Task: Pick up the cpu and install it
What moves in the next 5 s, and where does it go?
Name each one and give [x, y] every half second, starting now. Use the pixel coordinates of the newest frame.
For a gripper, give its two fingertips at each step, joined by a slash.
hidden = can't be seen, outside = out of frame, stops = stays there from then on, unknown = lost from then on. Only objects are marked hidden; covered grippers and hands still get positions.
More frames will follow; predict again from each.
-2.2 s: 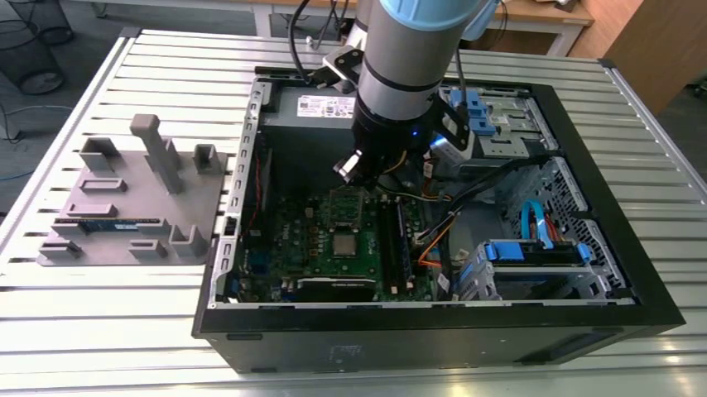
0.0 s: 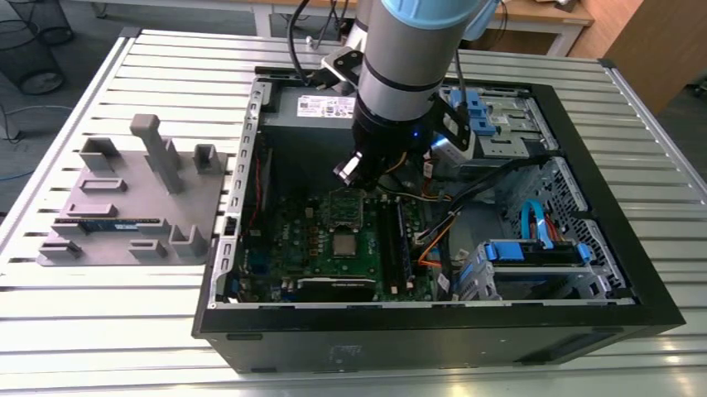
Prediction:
metal CPU socket cover: [346, 208] [346, 209] [345, 211] [345, 212] [345, 213] [345, 216] [345, 228] [345, 246] stops
gripper: [371, 190]/[371, 191] [371, 193]/[371, 194] [372, 197]/[371, 197] [372, 201]/[371, 201] [372, 205]/[372, 205] [372, 208]/[372, 209] [372, 212]/[372, 212] [372, 215]/[372, 215] [372, 217]/[372, 218] [372, 223]/[372, 224] [367, 225]/[366, 225]

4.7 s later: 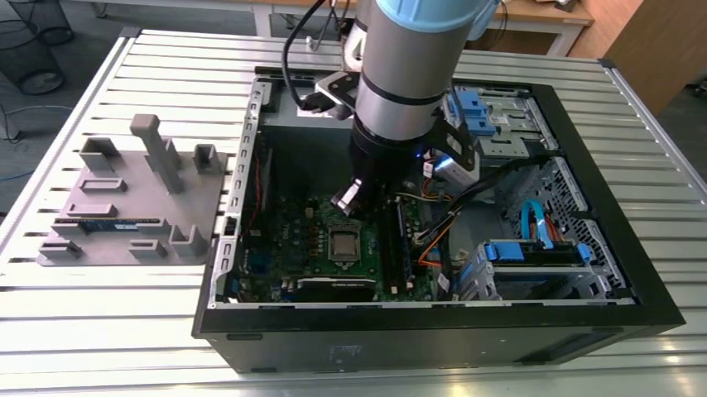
gripper: [370, 224]/[370, 224] [365, 226]/[365, 226] [363, 229]/[363, 230] [361, 231]/[360, 231] [359, 232]/[359, 232] [359, 232]/[359, 233] [359, 233]/[359, 233] stops

